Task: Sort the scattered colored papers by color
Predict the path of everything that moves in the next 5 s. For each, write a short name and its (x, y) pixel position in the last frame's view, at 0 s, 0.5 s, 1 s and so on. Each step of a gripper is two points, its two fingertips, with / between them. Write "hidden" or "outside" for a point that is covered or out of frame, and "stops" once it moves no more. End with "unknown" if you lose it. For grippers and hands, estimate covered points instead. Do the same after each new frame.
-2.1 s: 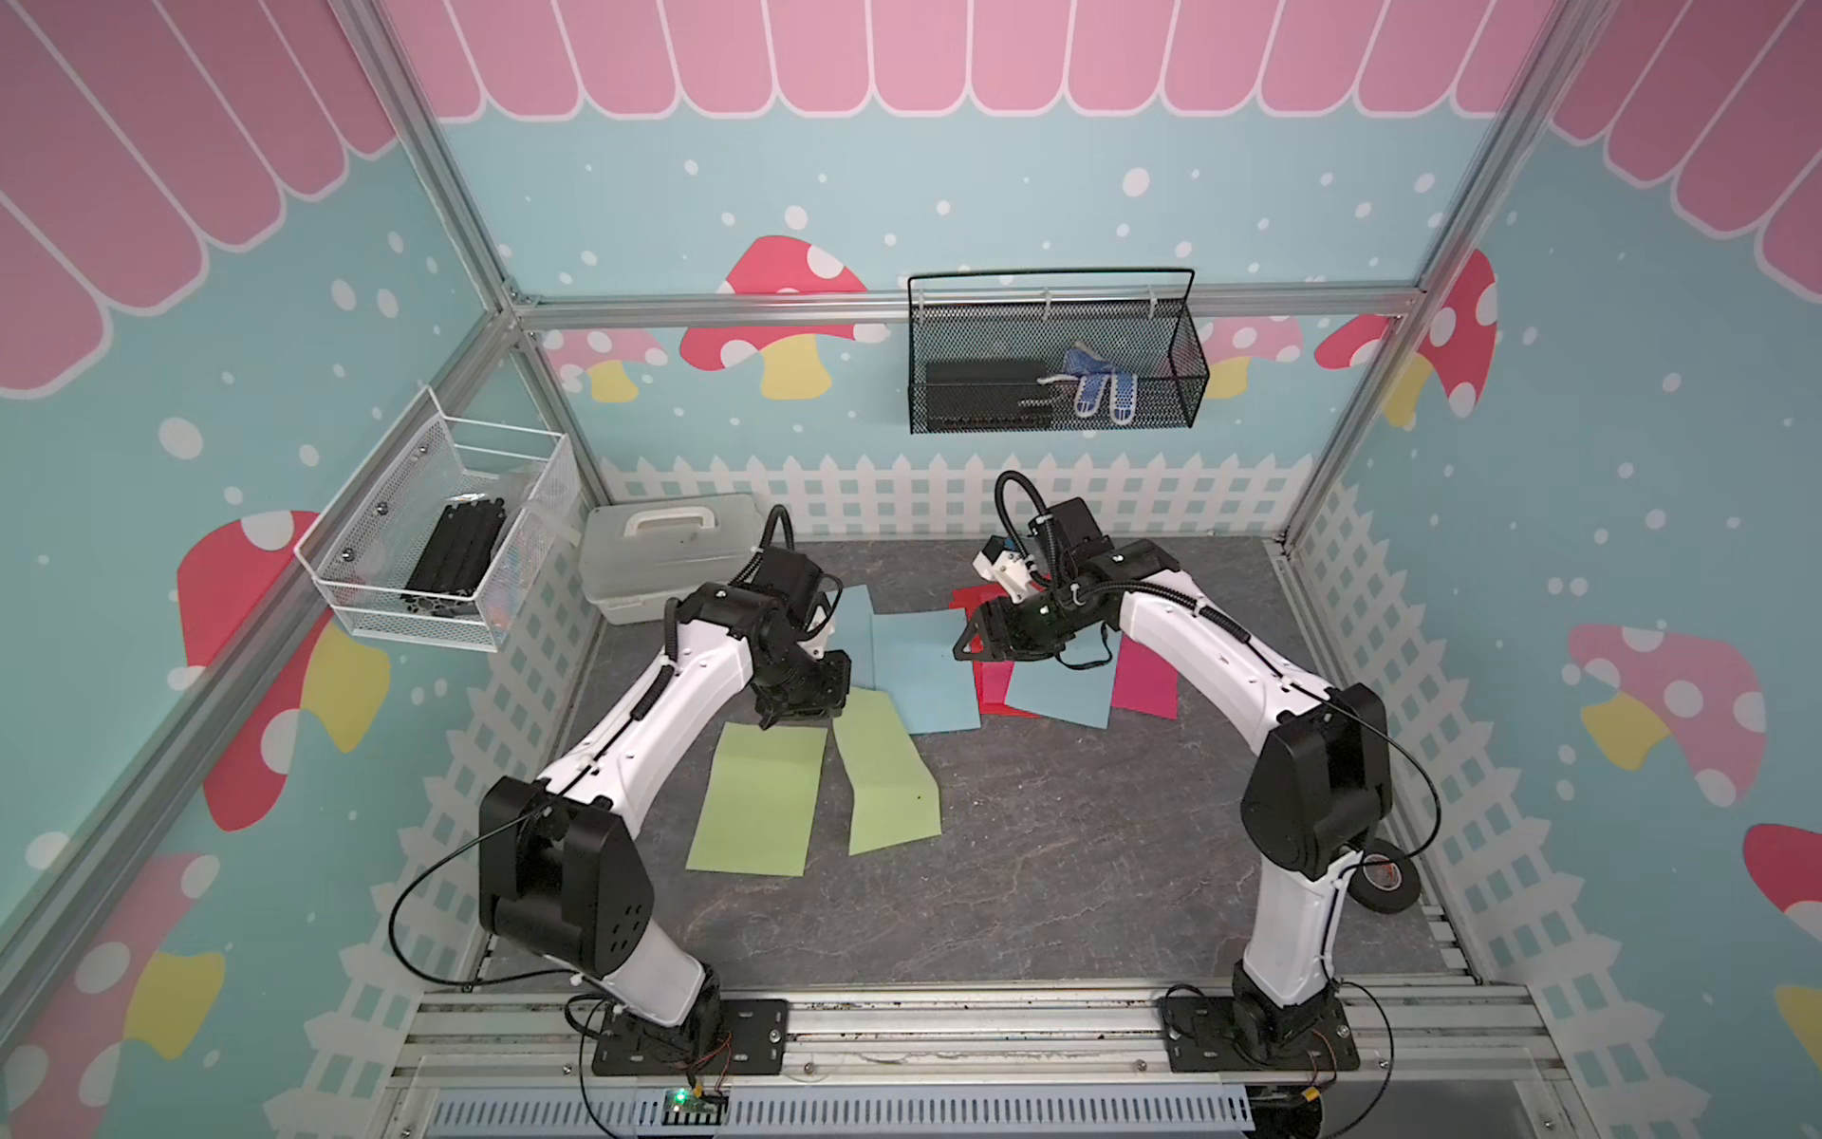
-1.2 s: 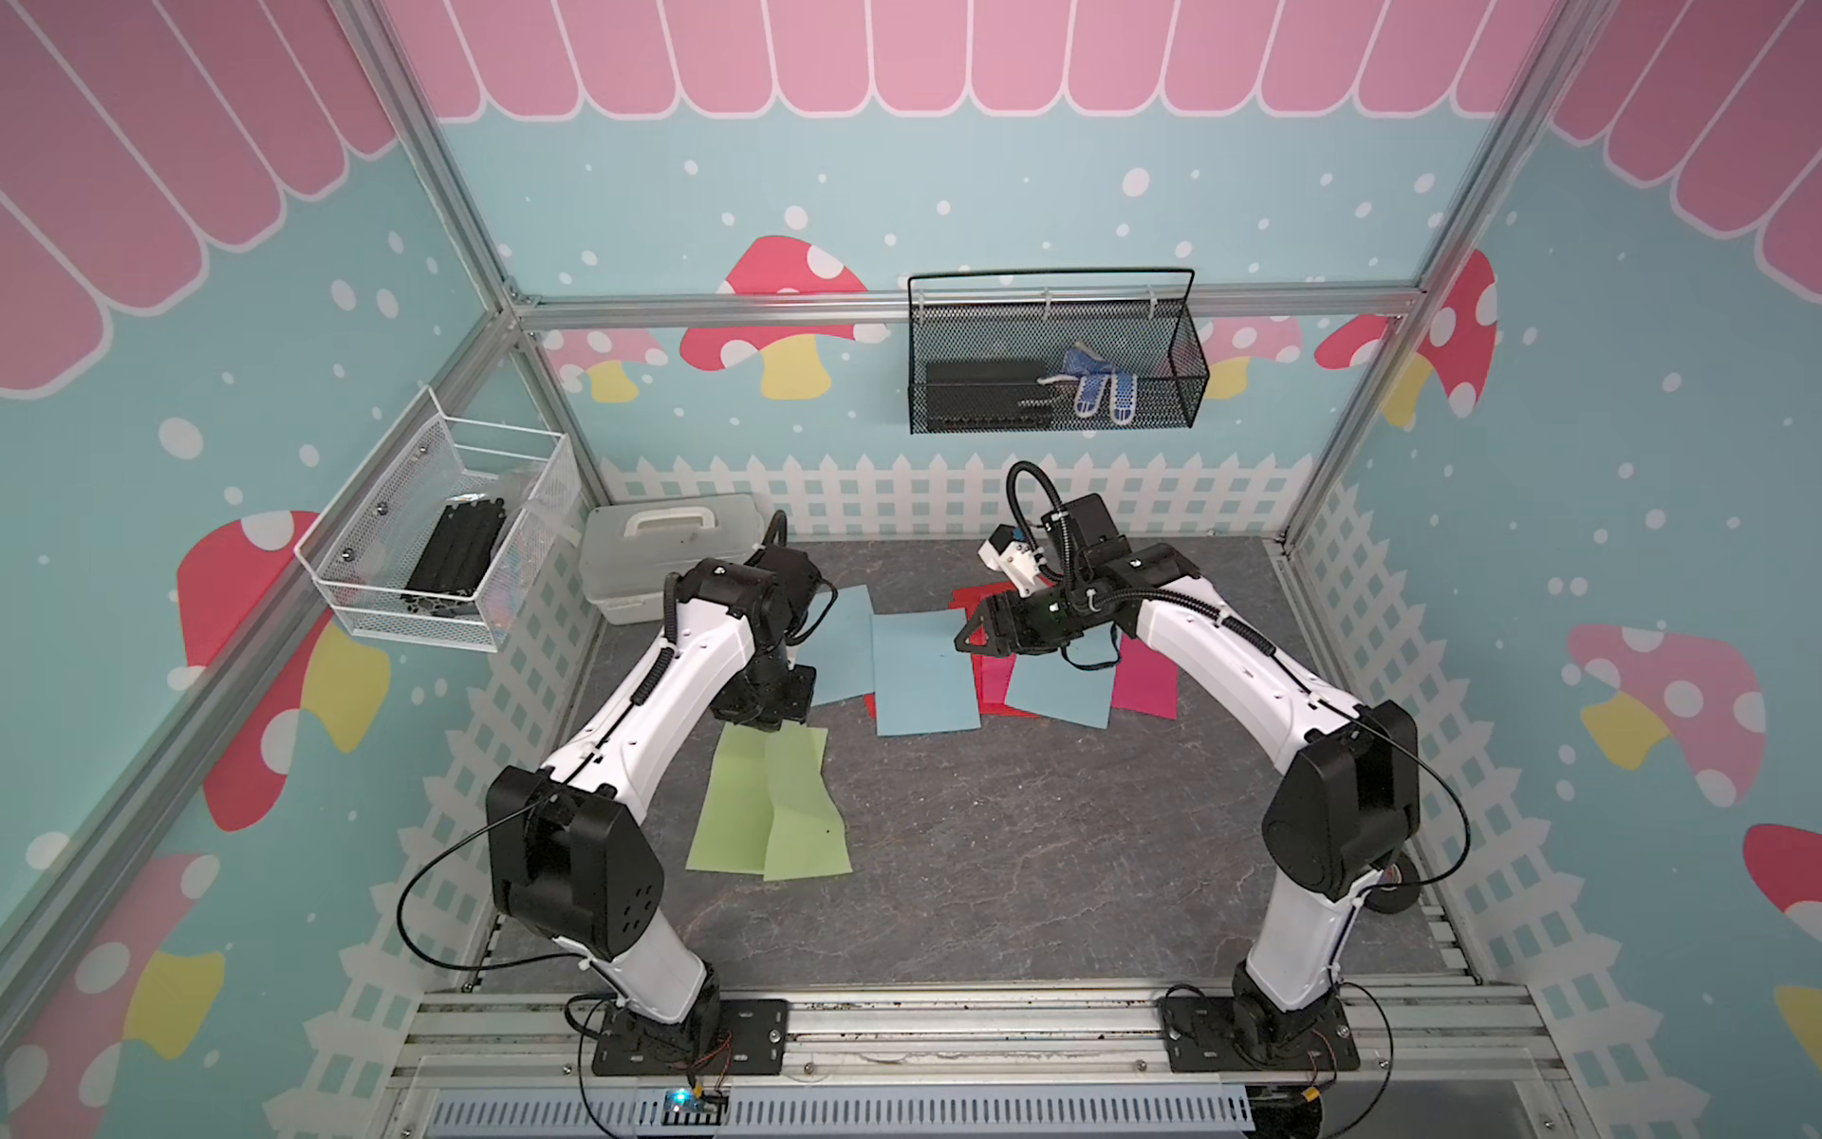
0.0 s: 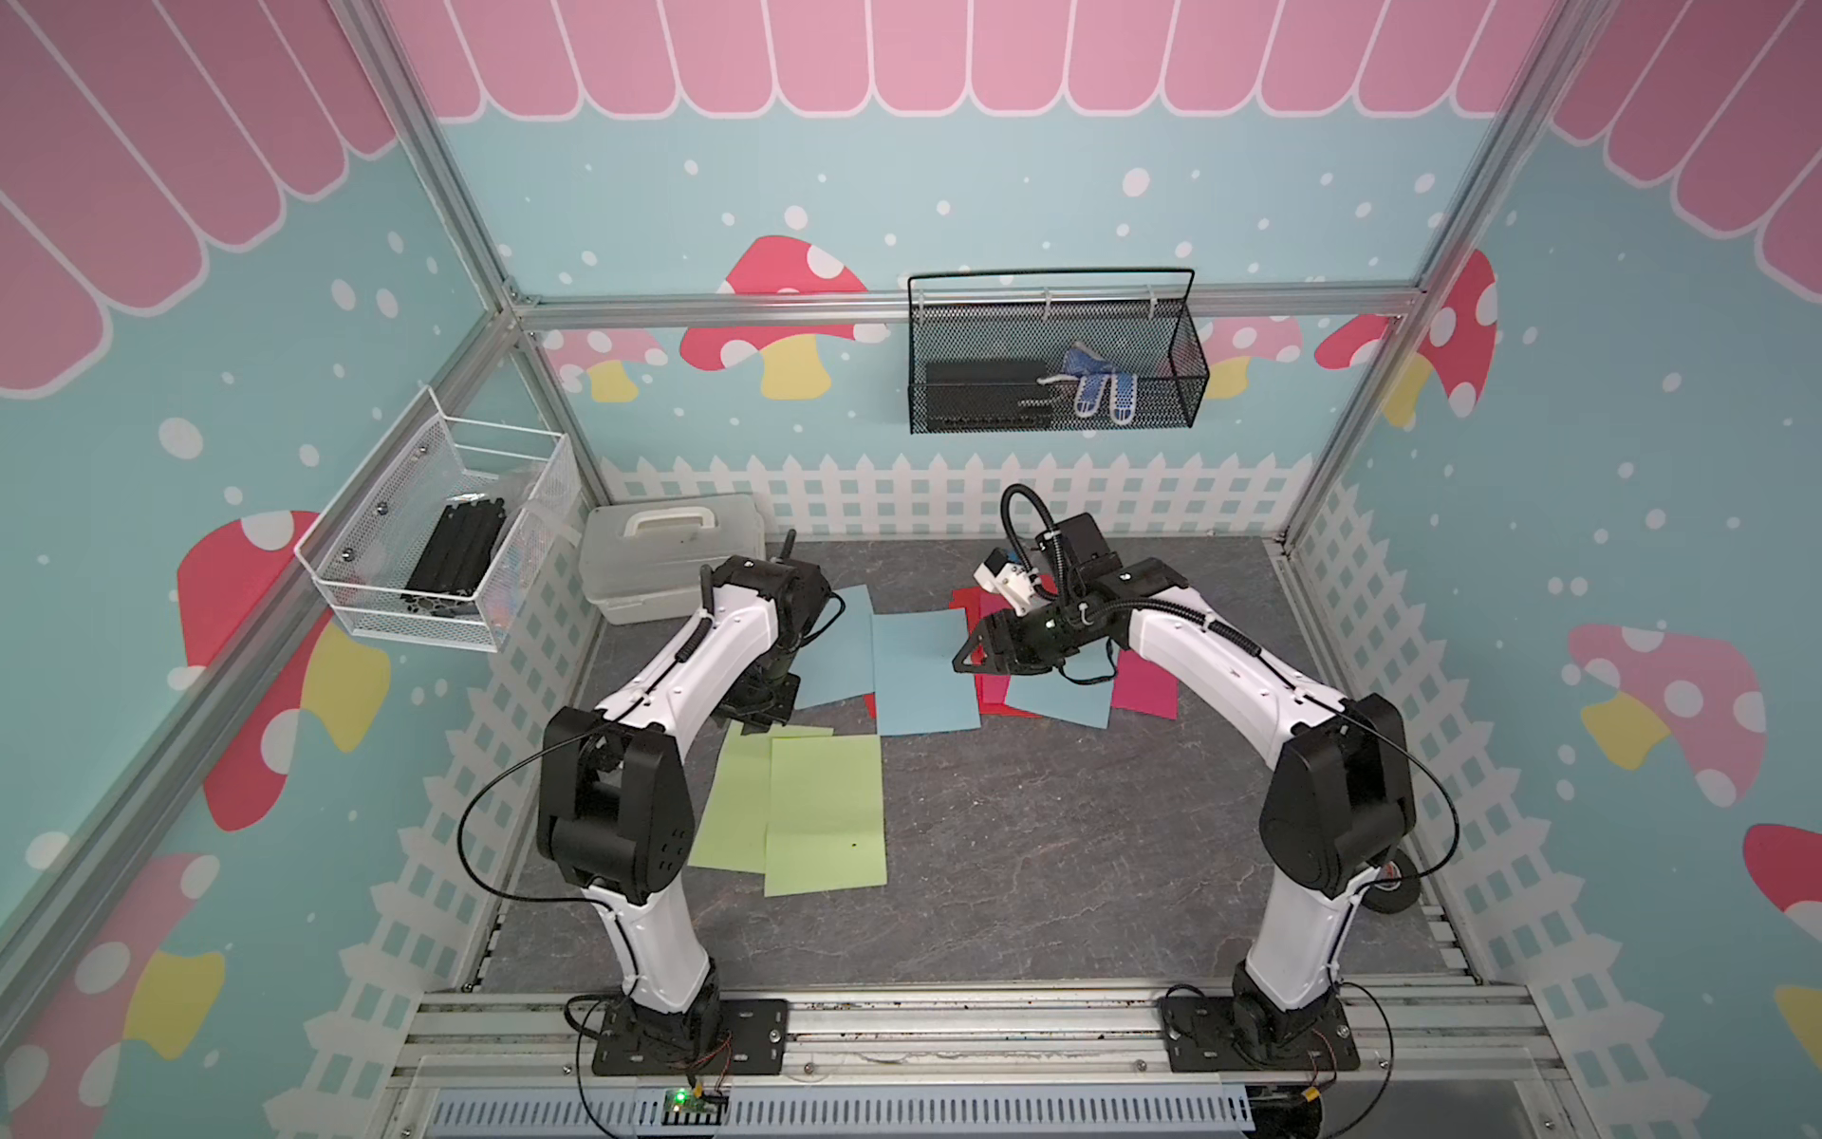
green paper sheet: (826, 812) (826, 812) (826, 812) (826, 812) (826, 812) (824, 811) (808, 808) (788, 806) stops
robot's left gripper: (722, 724)/(743, 731) (693, 735)/(727, 728) (711, 755)/(739, 738) (692, 761)/(716, 740) (676, 772)/(698, 749) (687, 780)/(707, 758) (696, 780)/(714, 759) (699, 776)/(714, 757) (710, 764)/(724, 746) (701, 781)/(715, 762) (672, 818)/(687, 796)
robot's right gripper: (955, 665)/(981, 666) (907, 813)/(928, 807) (905, 832)/(930, 822) (904, 833)/(920, 827) (897, 839)/(910, 834) (871, 839)/(884, 835) (854, 831)/(866, 827) (830, 818)/(842, 815) (823, 828)/(839, 823) (833, 836)/(855, 829) (855, 847)/(865, 844)

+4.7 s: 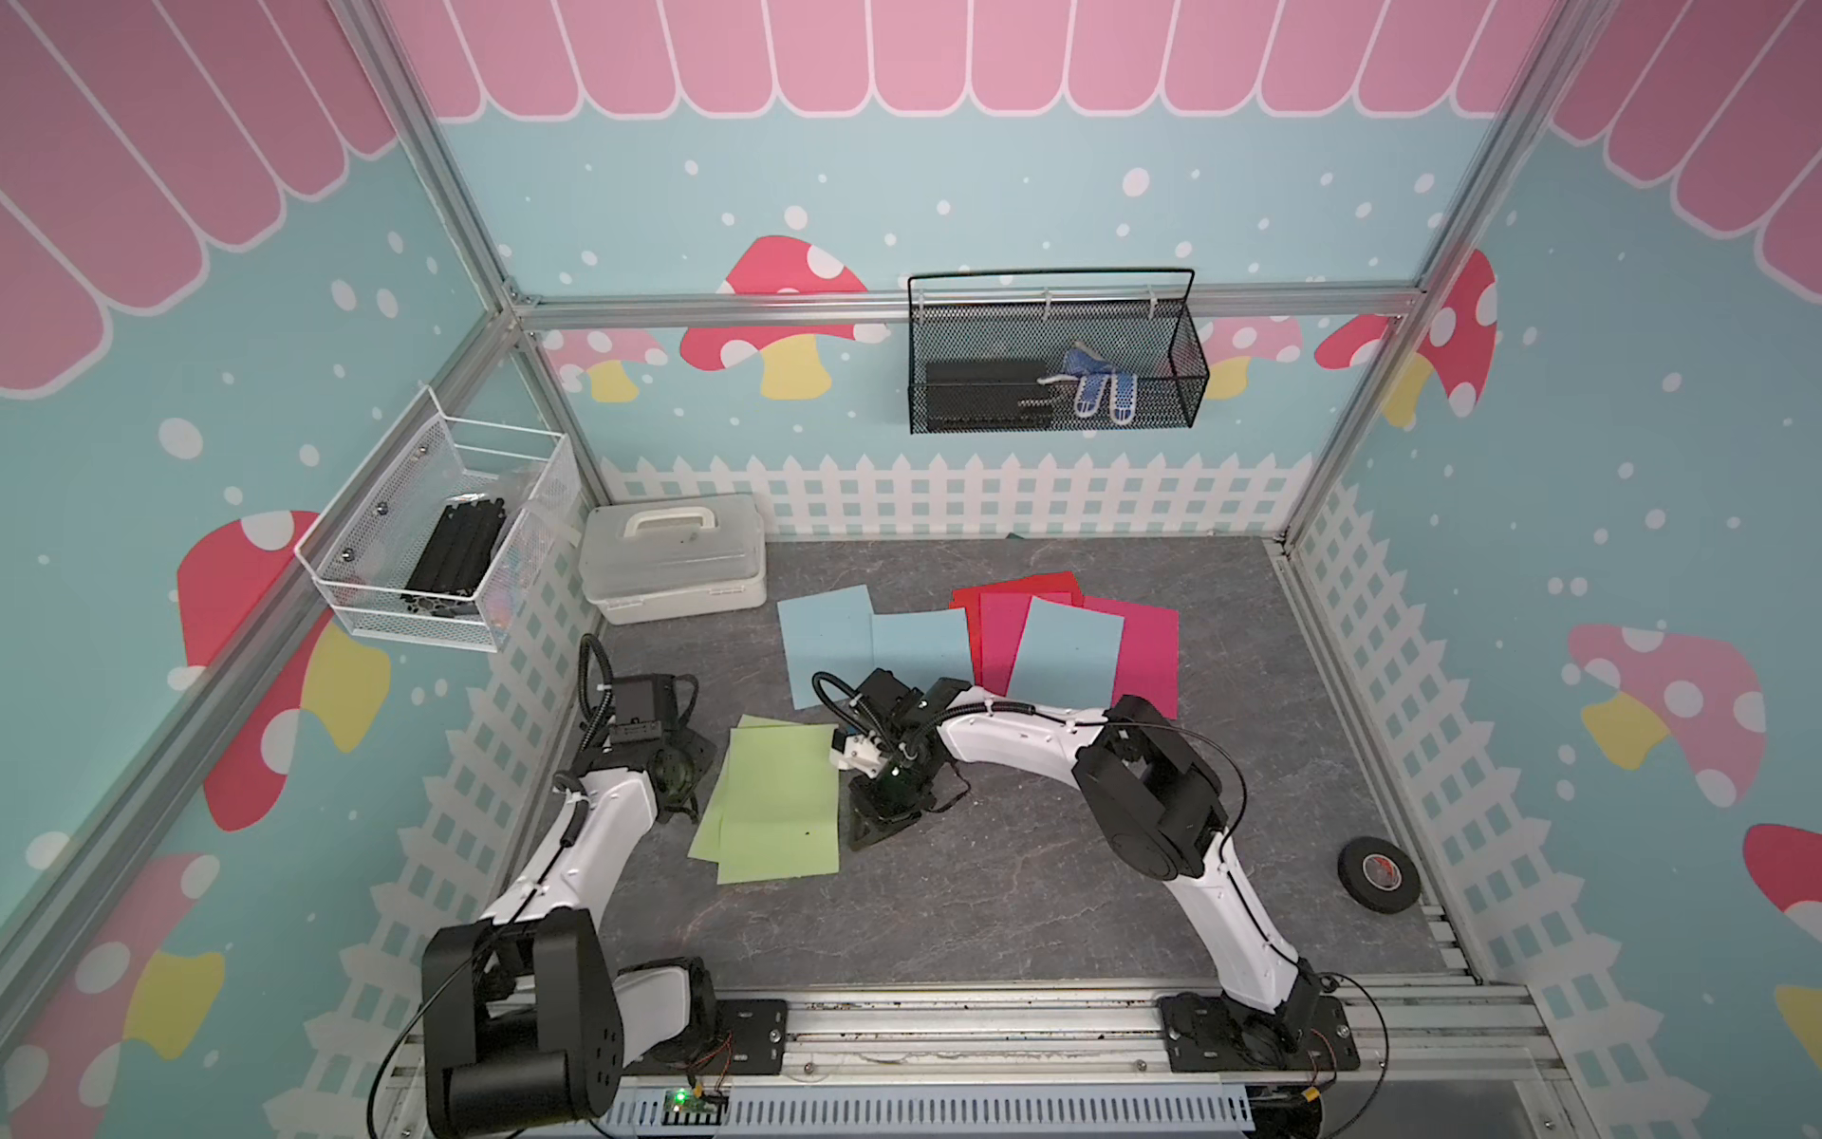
robot's left gripper: (678, 781)/(693, 760) (670, 835)/(685, 813) (669, 844)/(683, 823) (681, 837)/(693, 817) (687, 840)/(699, 820) (688, 841)/(700, 821) (687, 830)/(699, 810) (679, 772)/(692, 754) (688, 724)/(704, 705) (723, 690)/(739, 670) (792, 642)/(810, 624)
robot's right gripper: (853, 846)/(866, 842) (853, 846)/(862, 843) (839, 843)/(847, 840) (828, 845)/(837, 841) (817, 845)/(826, 842) (811, 844)/(820, 841) (798, 850)/(817, 843) (820, 836)/(845, 825) (900, 720)/(925, 714) (900, 664)/(927, 658) (932, 665)/(960, 660)

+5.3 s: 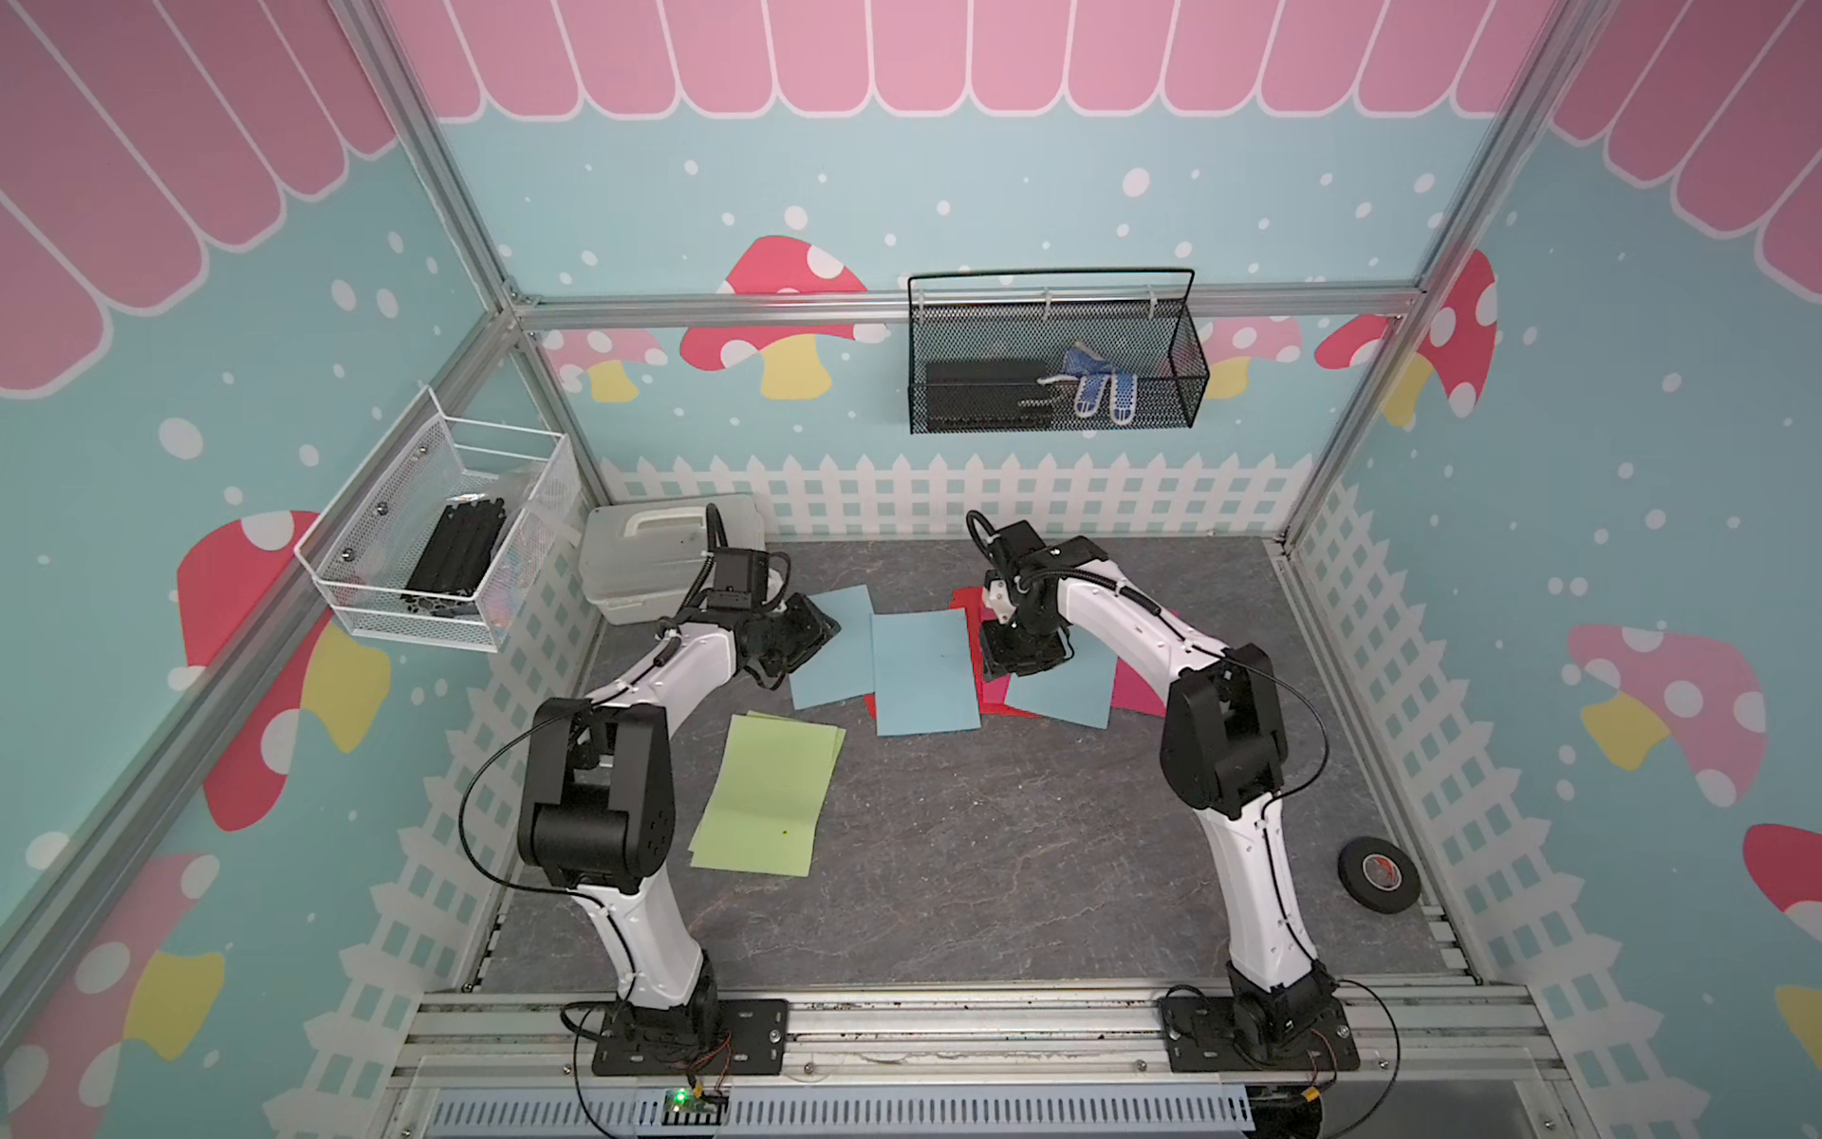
robot's left gripper: (820, 644)/(838, 627) (885, 649)/(905, 634) (966, 627)/(984, 614) (1027, 652)/(1047, 643) (1017, 671)/(1038, 663) stops
robot's right gripper: (985, 676)/(1014, 672) (1054, 669)/(1085, 671) (1091, 666)/(1117, 676) (1100, 675)/(1127, 686) (1105, 705)/(1130, 719) (1094, 708)/(1113, 724) (1091, 711)/(1109, 728) (1085, 706)/(1099, 722) (1085, 693)/(1098, 708) stops

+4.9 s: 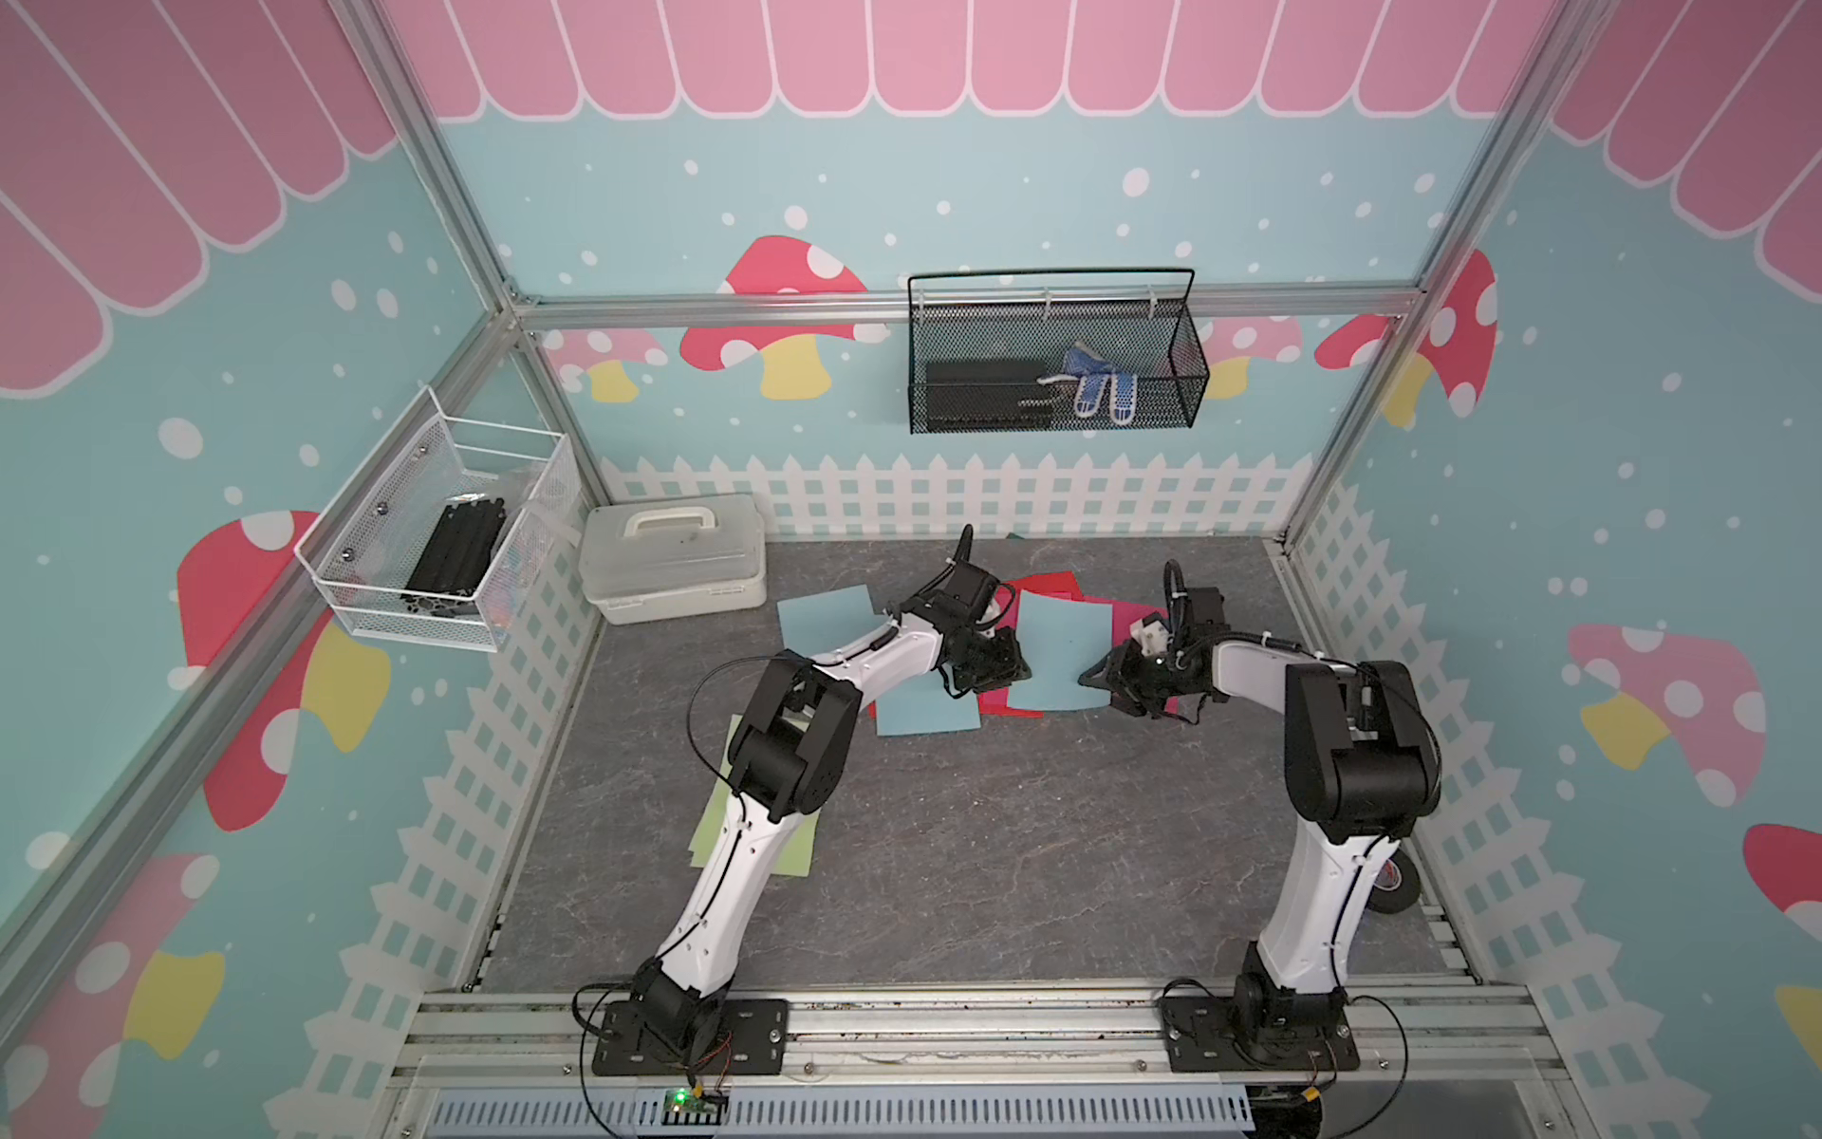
light blue paper sheet: (1062, 652) (1062, 652) (1062, 654) (1062, 657) (1066, 655) (1033, 673) (970, 773) (948, 809) (937, 823) stops
robot's left gripper: (1010, 682)/(1029, 675) (1010, 682)/(1029, 675) (1011, 682)/(1029, 675) (1011, 677)/(1030, 670) (1001, 613)/(1026, 607) (948, 620)/(976, 614) (879, 609)/(911, 600) (864, 631)/(896, 622) (842, 637)/(874, 627) stops
robot's right gripper: (1081, 679)/(1095, 695) (1085, 667)/(1098, 682) (1089, 669)/(1091, 672) (1090, 671)/(1091, 671) (1095, 658)/(1095, 658) (1061, 658)/(1062, 658) (991, 747)/(991, 747) (973, 816)/(974, 817) (972, 830)/(972, 830) (962, 822)/(962, 823) (954, 820)/(965, 838)

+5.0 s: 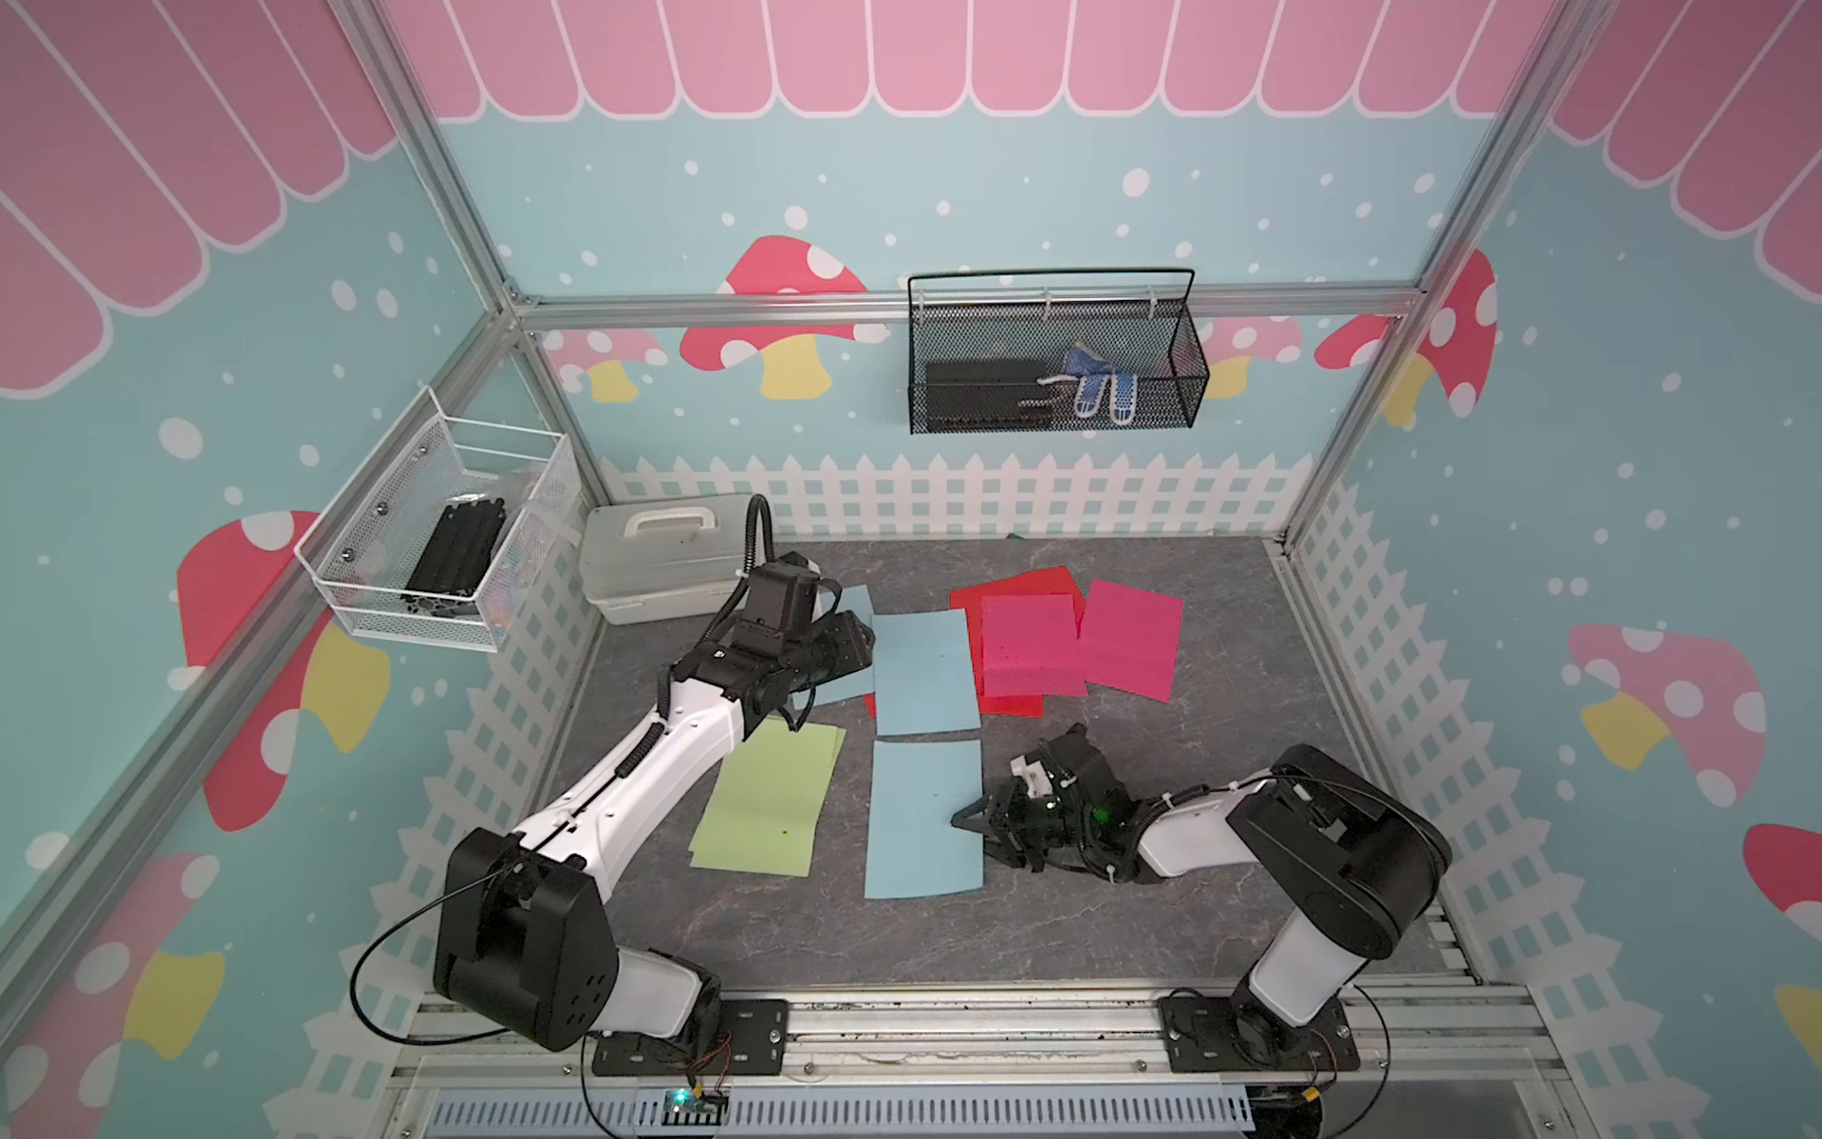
robot's left gripper: (841, 647)/(872, 635) (843, 646)/(874, 635) (865, 659)/(895, 646) (888, 658)/(915, 645) (891, 669)/(916, 656) (891, 684)/(916, 671) stops
robot's right gripper: (954, 820)/(965, 838) (983, 833)/(1002, 853) (1002, 739)/(1023, 755) (966, 617)/(982, 627) (965, 603)/(981, 613) (963, 613)/(979, 623) (962, 616)/(978, 626) (957, 618)/(971, 627) (955, 637)/(963, 642) (952, 642)/(960, 648) (947, 659)/(956, 663)

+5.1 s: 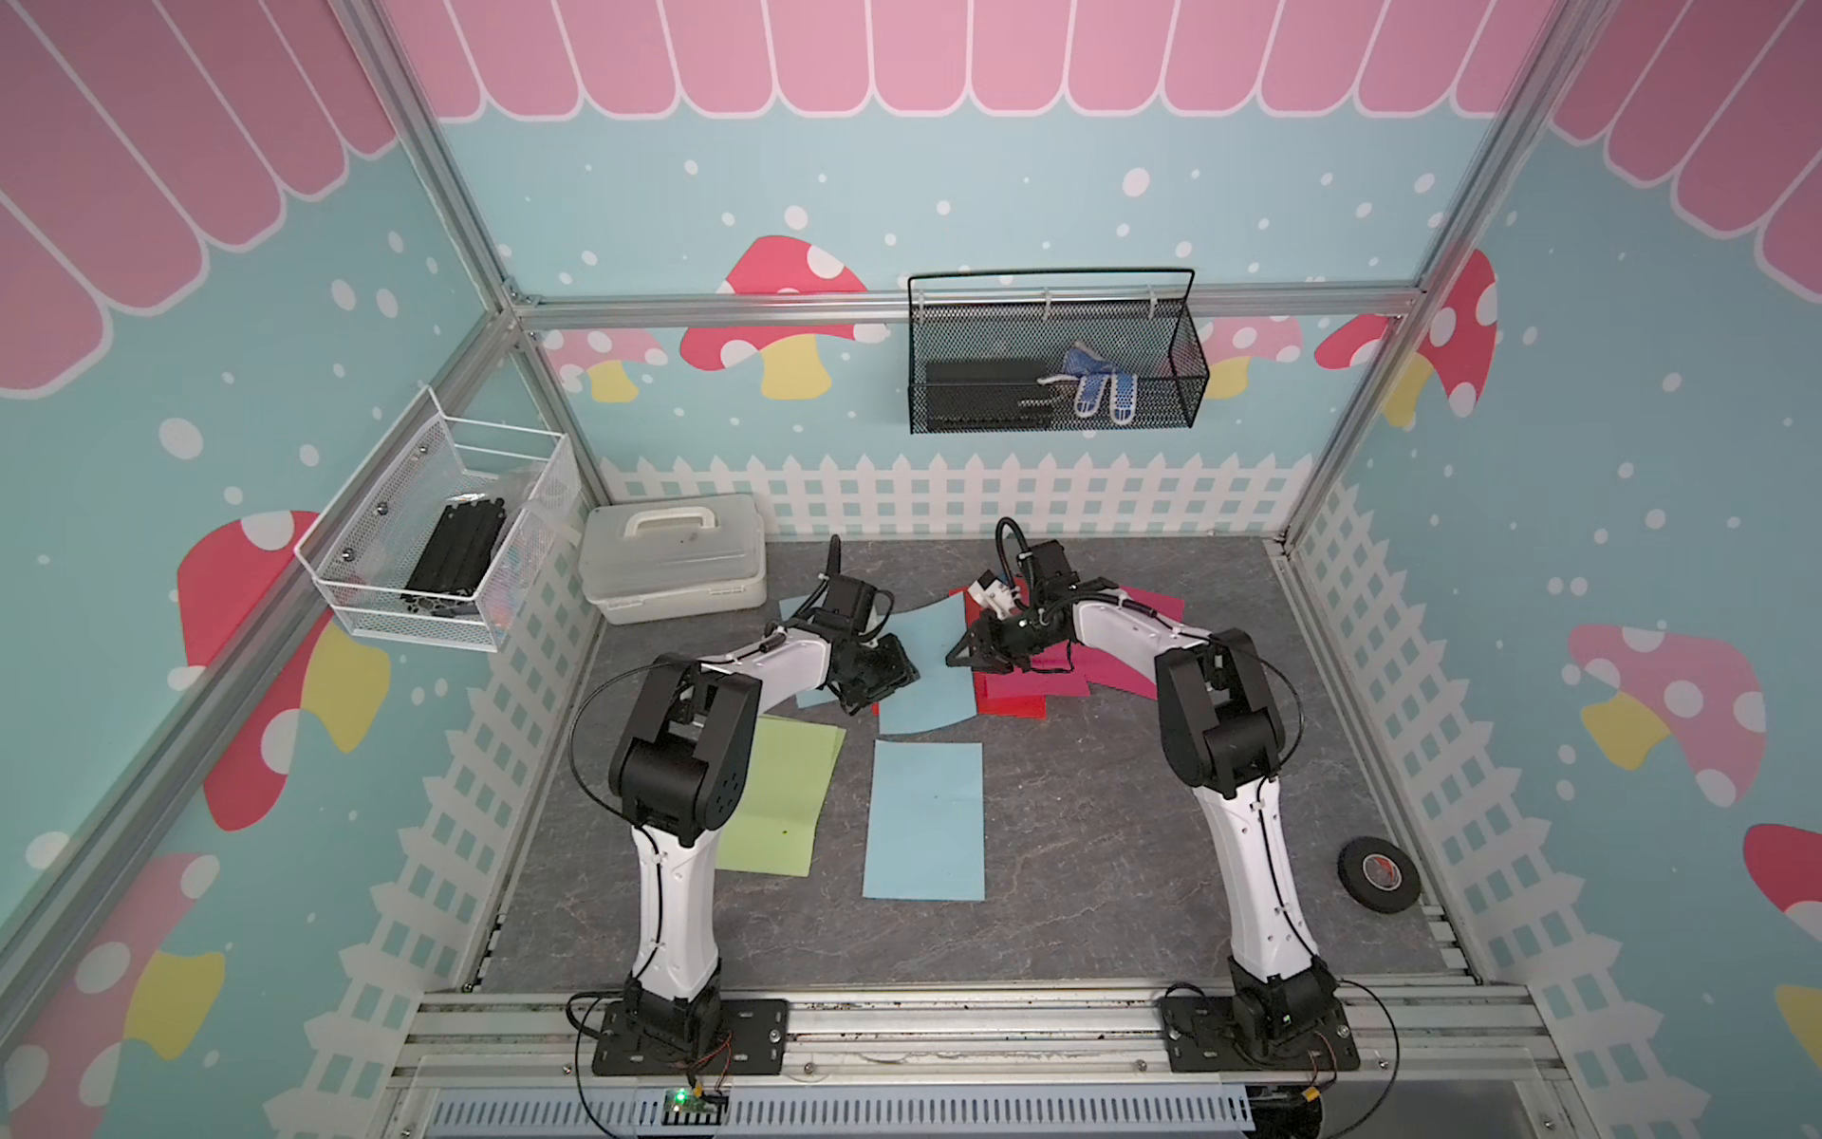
light blue paper sheet: (922, 666) (922, 666) (923, 660) (926, 670) (927, 755) (922, 783) (919, 803) (917, 809) (914, 816) stops
robot's left gripper: (893, 689)/(917, 676) (894, 687)/(918, 674) (875, 610)/(904, 598) (844, 643)/(875, 630) (829, 648)/(861, 634) (823, 659)/(856, 645) stops
robot's right gripper: (948, 660)/(956, 665) (956, 665)/(956, 665) (955, 648)/(956, 648) (949, 663)/(949, 663) (945, 750)/(946, 750) (937, 763)/(937, 764) (945, 796)/(946, 796) (933, 793)/(934, 793) (936, 805)/(937, 805) (947, 822)/(948, 823) (951, 826)/(960, 831)

